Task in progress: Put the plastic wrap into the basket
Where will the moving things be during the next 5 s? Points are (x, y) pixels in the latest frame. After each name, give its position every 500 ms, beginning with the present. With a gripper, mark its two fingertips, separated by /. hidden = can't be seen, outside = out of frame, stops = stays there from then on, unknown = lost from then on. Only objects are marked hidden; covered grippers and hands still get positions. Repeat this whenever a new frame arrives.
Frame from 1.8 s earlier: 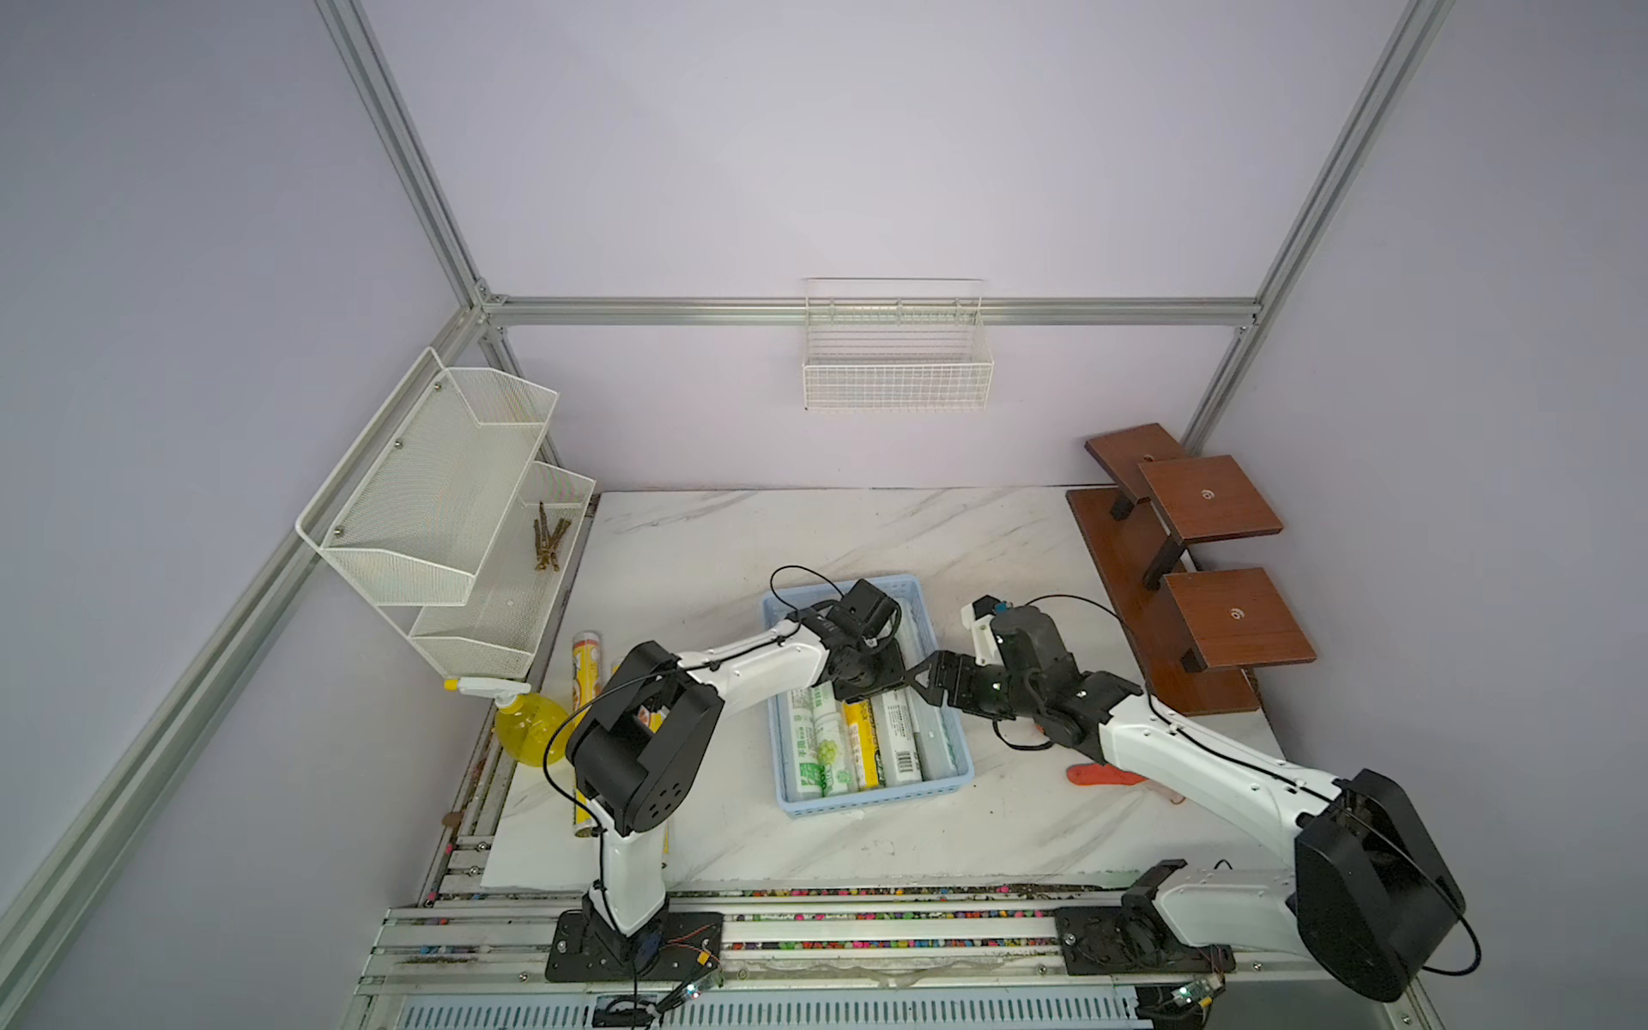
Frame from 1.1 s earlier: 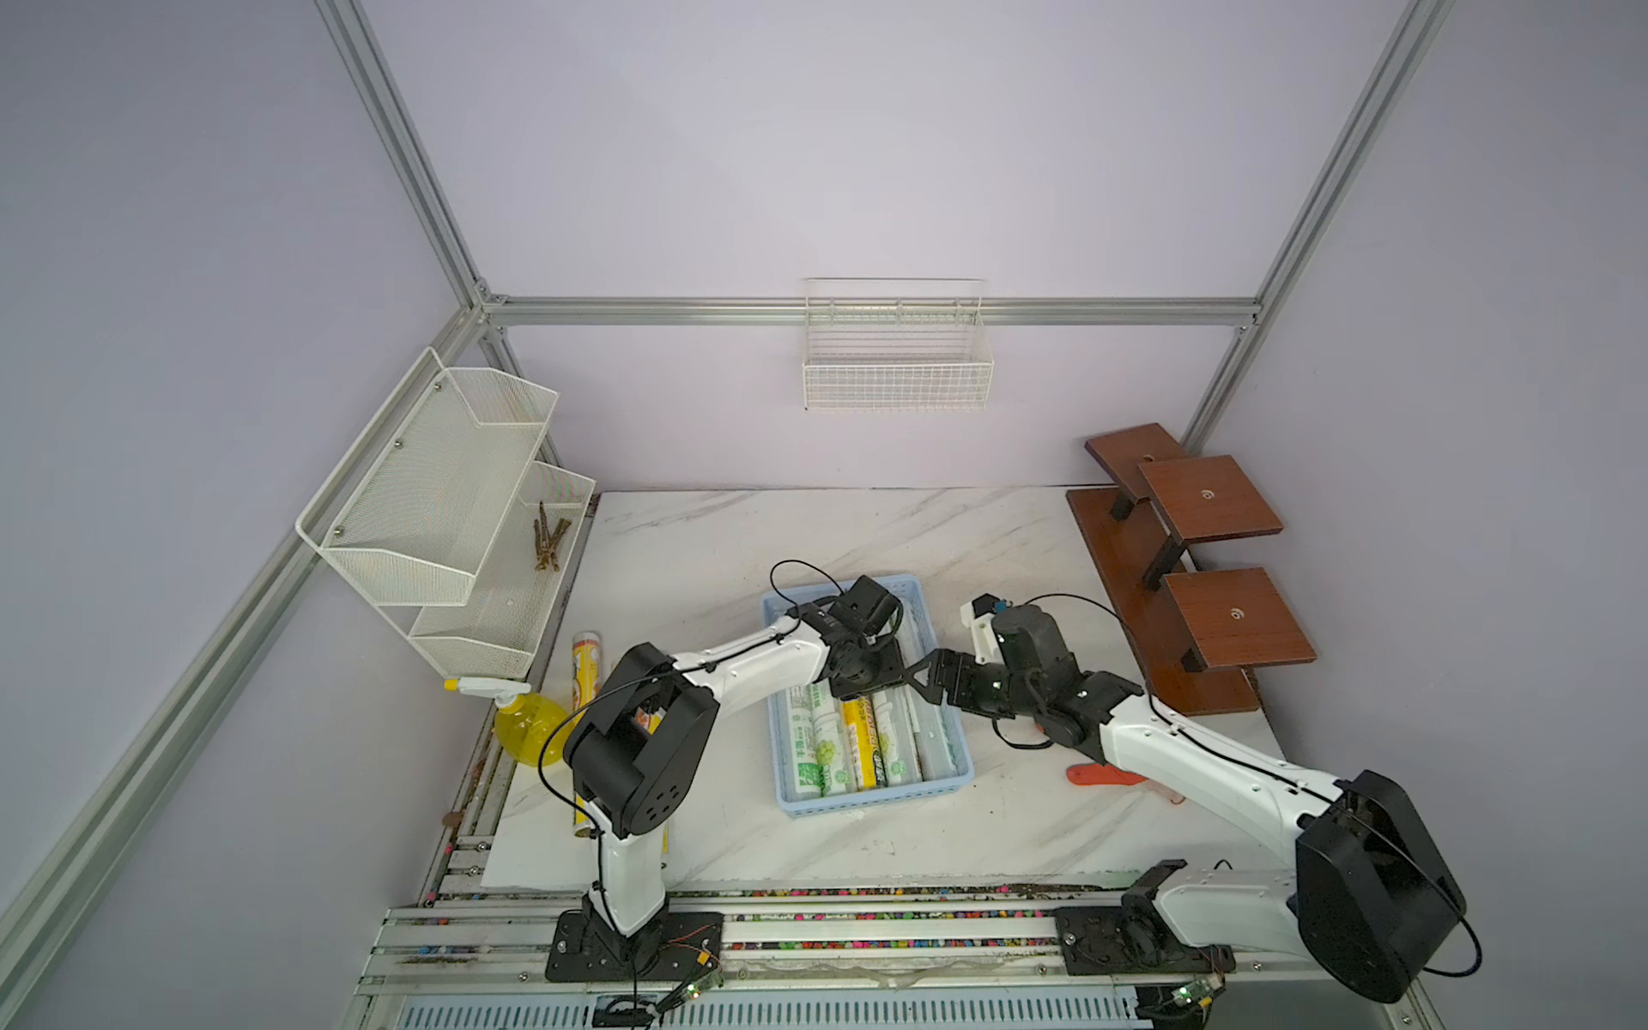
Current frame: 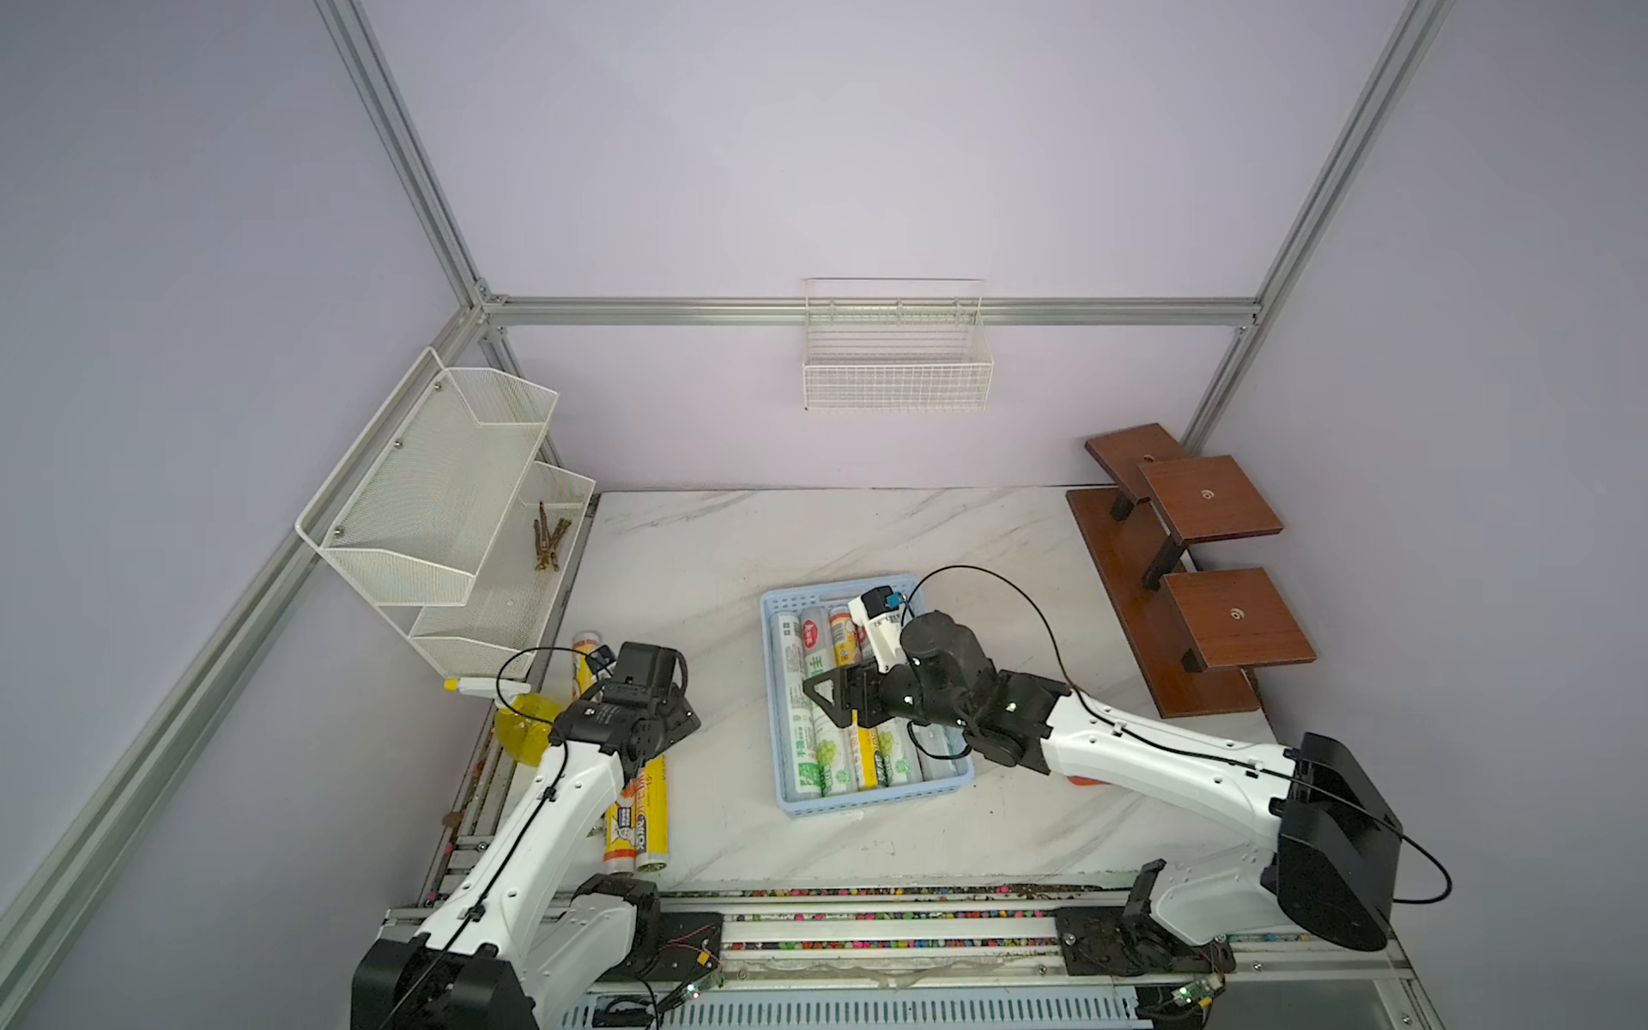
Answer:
yellow plastic wrap roll: (654, 757) (669, 754) (698, 749) (699, 751) (739, 732) (834, 683) (894, 661) (902, 679) stops
robot's left gripper: (631, 744)/(678, 714) (653, 745)/(687, 720) (681, 747)/(719, 725) (683, 750)/(712, 736) (702, 686)/(728, 678) (849, 644)/(871, 636) (892, 657)/(914, 648) (897, 673)/(919, 665) (901, 681)/(925, 671) (894, 681)/(924, 669) (797, 636)/(839, 625)
robot's right gripper: (806, 685)/(845, 672) (783, 703)/(824, 688) (786, 706)/(829, 691) (806, 698)/(851, 683) (865, 659)/(916, 651) (944, 645)/(991, 660) (945, 667)/(991, 683) (929, 676)/(970, 691) (927, 678)/(969, 693) (935, 670)/(978, 686) (934, 643)/(964, 652)

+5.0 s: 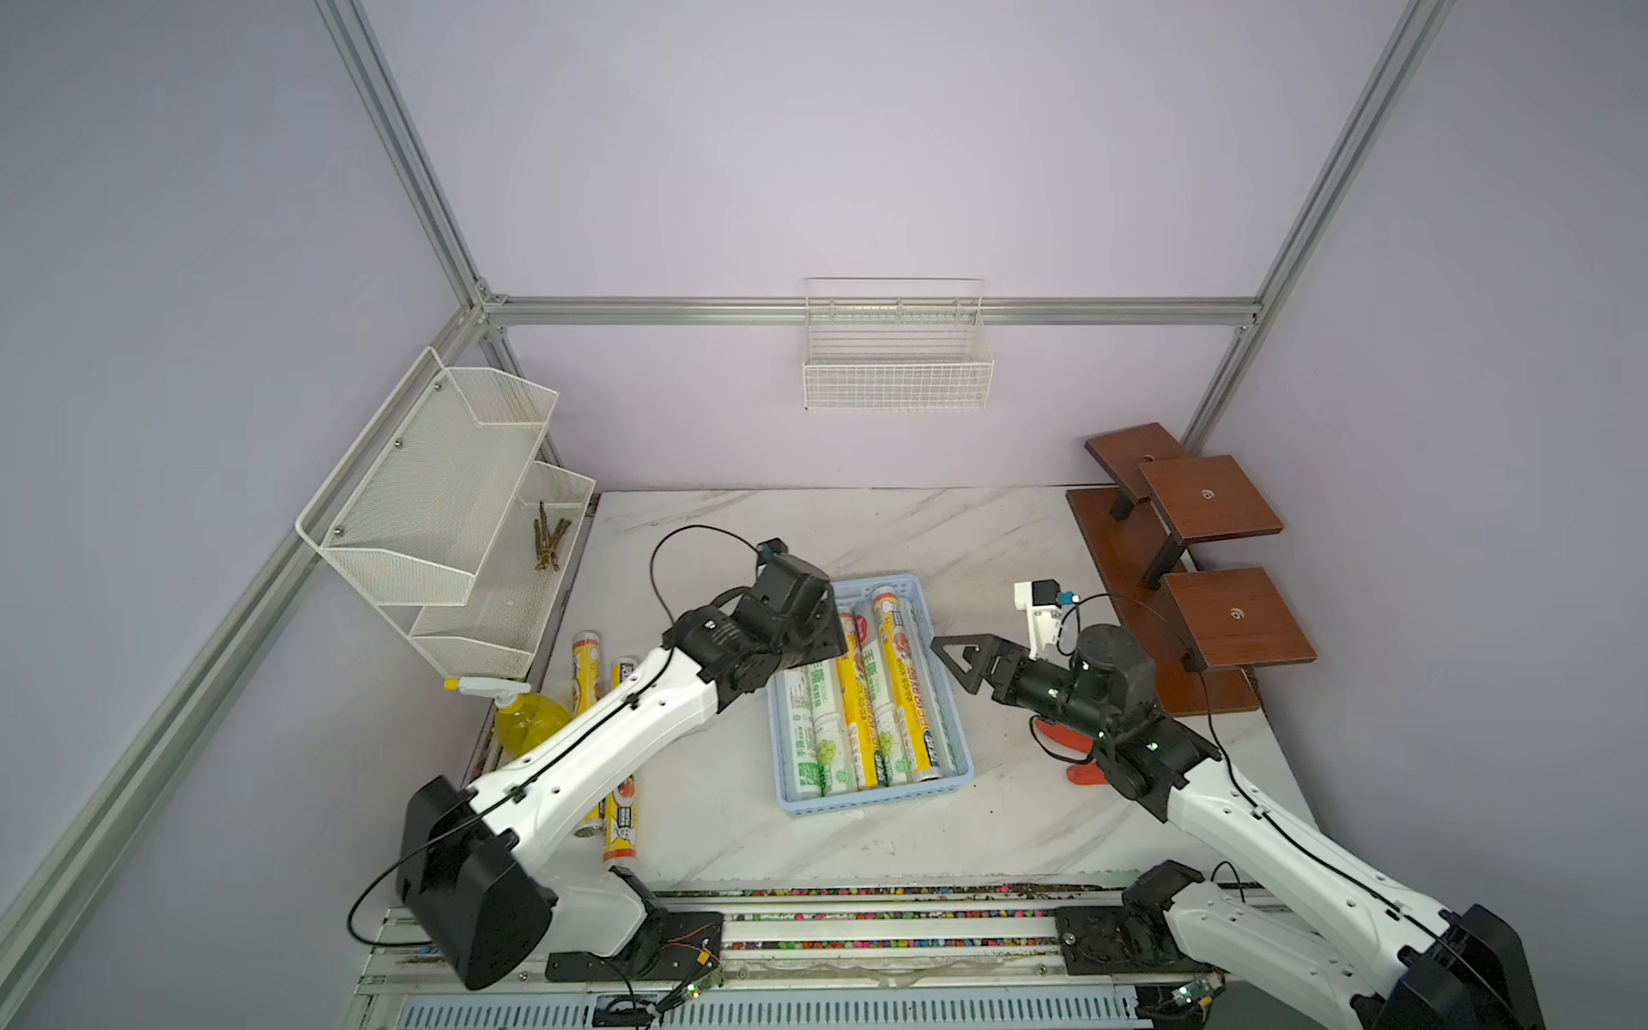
yellow and red plastic wrap roll: (623, 757) (623, 757) (623, 757) (636, 758) (660, 761) (678, 763) (690, 765) (696, 725) (735, 674) (800, 643) (859, 653)
robot's left gripper: (796, 636)/(839, 625) (625, 721)/(678, 688) (610, 754)/(658, 711) (618, 760)/(665, 717) (643, 760)/(682, 725) (664, 766)/(703, 741) (672, 767)/(703, 752) (676, 713)/(702, 703) (723, 663)/(748, 652) (799, 636)/(824, 628) (850, 651)/(875, 645)
robot's right gripper: (934, 643)/(964, 652) (811, 674)/(853, 655) (732, 750)/(784, 702) (702, 771)/(754, 731) (716, 757)/(770, 722) (726, 745)/(779, 720) (750, 747)/(804, 725) (794, 711)/(849, 697) (837, 673)/(894, 666) (893, 649)/(945, 649) (944, 652)/(990, 665)

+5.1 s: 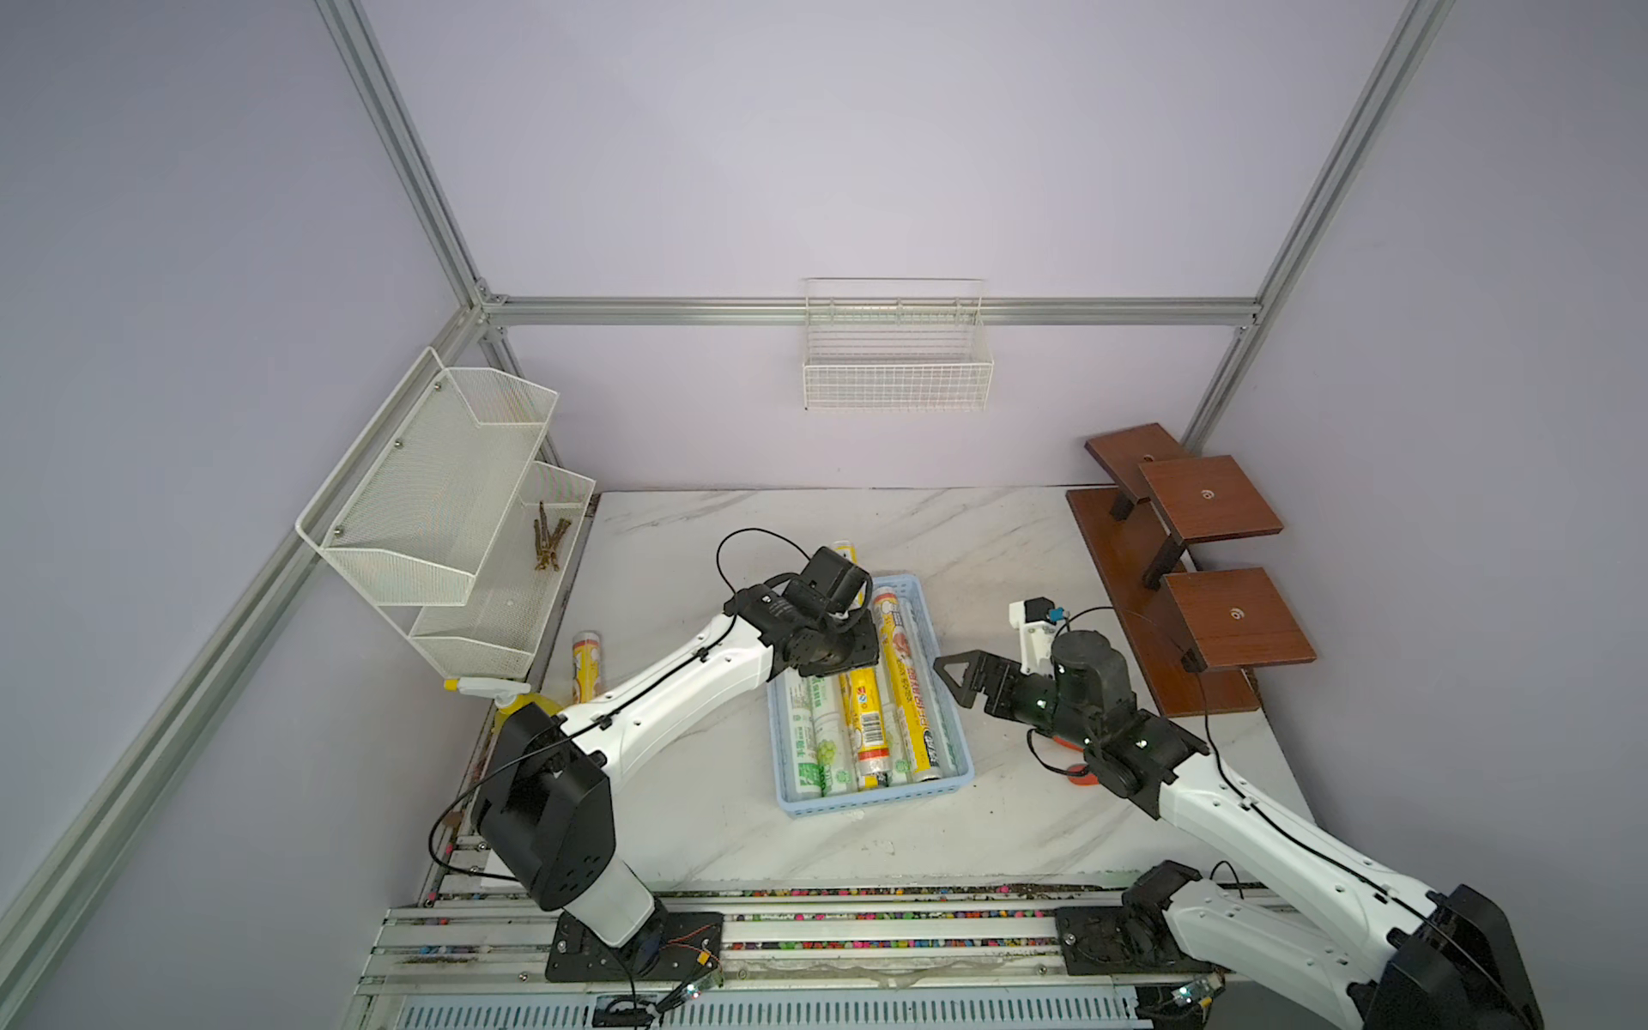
robot's left gripper: (853, 655)/(877, 648) (861, 678)/(885, 671) (860, 686)/(884, 680) (857, 694)/(887, 686) (842, 687)/(875, 678) (773, 654)/(809, 644) (642, 693)/(695, 668) (575, 746)/(636, 699) (576, 739)/(637, 707) (576, 744)/(634, 715) (609, 741)/(662, 712)
robot's right gripper: (936, 663)/(978, 675) (908, 686)/(945, 699) (907, 684)/(946, 696) (909, 682)/(949, 695) (913, 674)/(953, 688) (902, 666)/(936, 672) (807, 705)/(850, 686) (726, 748)/(775, 719) (699, 742)/(750, 719) (699, 742)/(751, 721) (714, 742)/(766, 723)

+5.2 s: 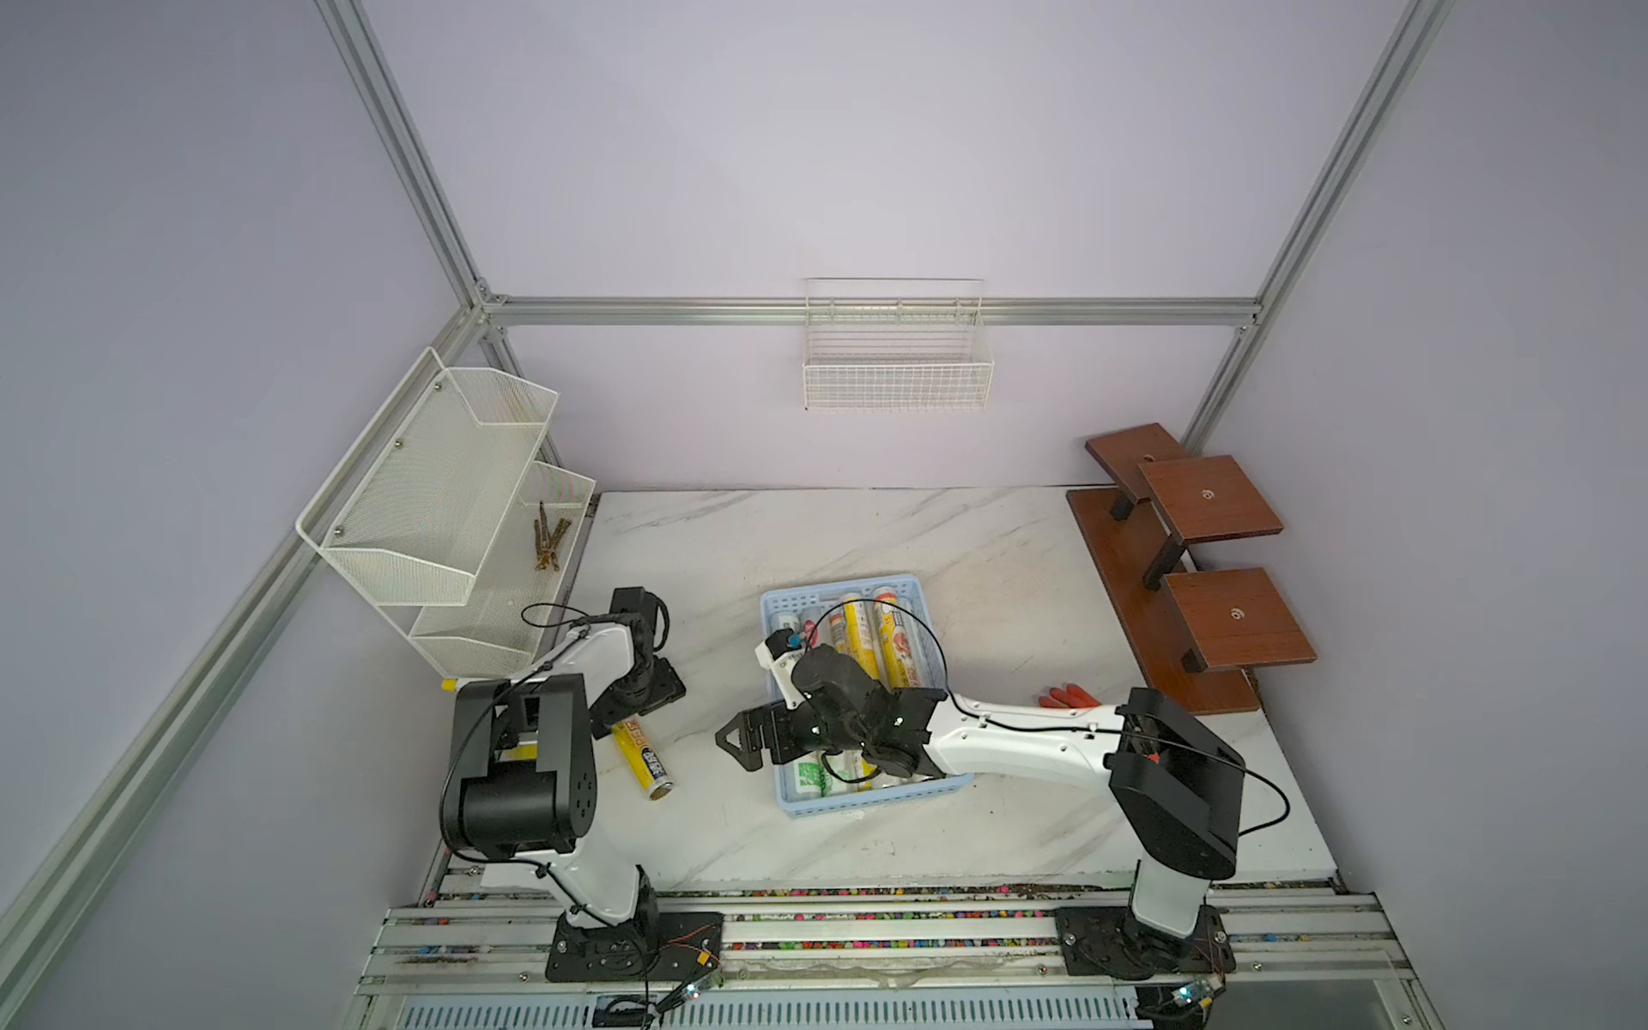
yellow plastic wrap roll: (615, 711) (632, 696) (659, 693) (697, 712) (701, 718) (703, 736) (714, 680) (770, 650) (803, 671) (835, 690) (838, 690)
robot's left gripper: (607, 729)/(662, 701) (614, 707)/(659, 685) (653, 706)/(679, 695) (688, 726)/(712, 717) (692, 727)/(716, 718) (691, 741)/(721, 730) (693, 723)/(716, 713) (774, 653)/(795, 645) (818, 678)/(838, 670) (829, 692)/(850, 684) (834, 694)/(857, 686)
robot's right gripper: (717, 738)/(770, 720) (738, 724)/(791, 708) (755, 729)/(807, 715) (787, 716)/(840, 705) (809, 701)/(863, 692) (815, 702)/(868, 694) (825, 689)/(879, 682) (884, 653)/(936, 655) (922, 658)/(972, 669) (918, 668)/(966, 679) (910, 673)/(958, 683)

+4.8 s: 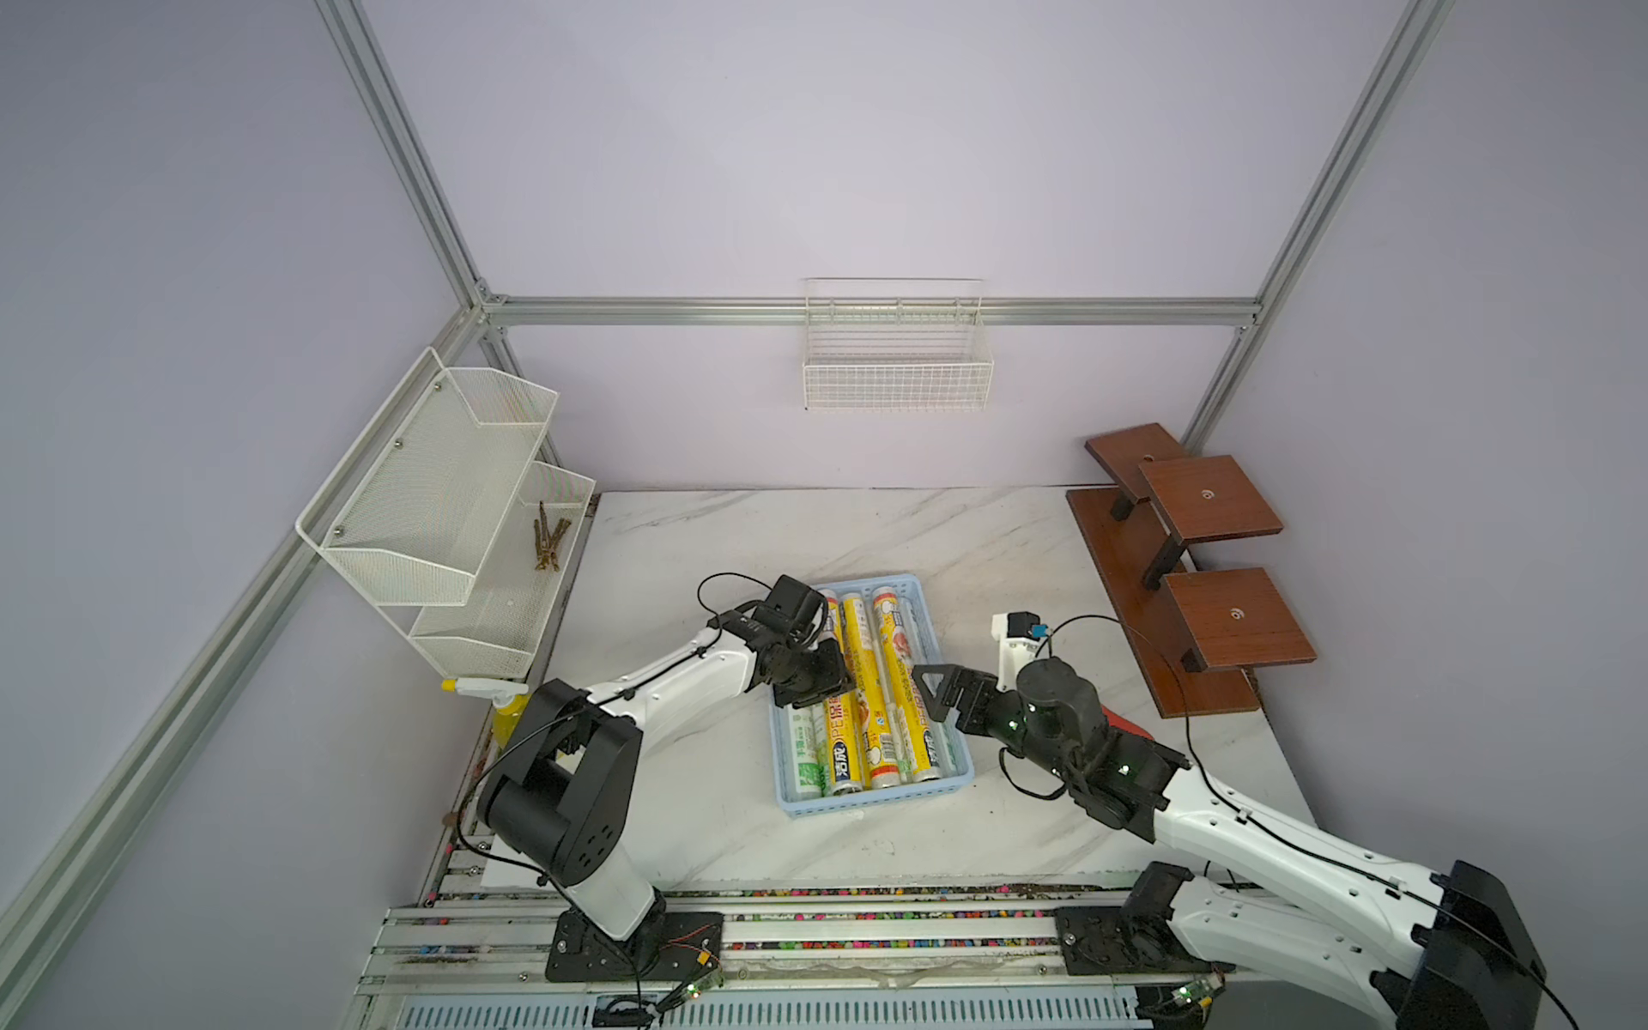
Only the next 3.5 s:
robot's left gripper: (833, 694)/(853, 686) (833, 695)/(859, 685) (823, 694)/(854, 684) (789, 660)/(826, 649) (692, 654)/(756, 643) (607, 650)/(675, 639) (612, 631)/(677, 626) (625, 647)/(688, 643)
robot's right gripper: (916, 669)/(964, 680) (898, 683)/(950, 692) (877, 695)/(926, 700) (947, 639)/(1005, 645) (1053, 636)/(1129, 652) (1050, 636)/(1120, 646) (1039, 636)/(1105, 637) (1047, 618)/(1115, 624)

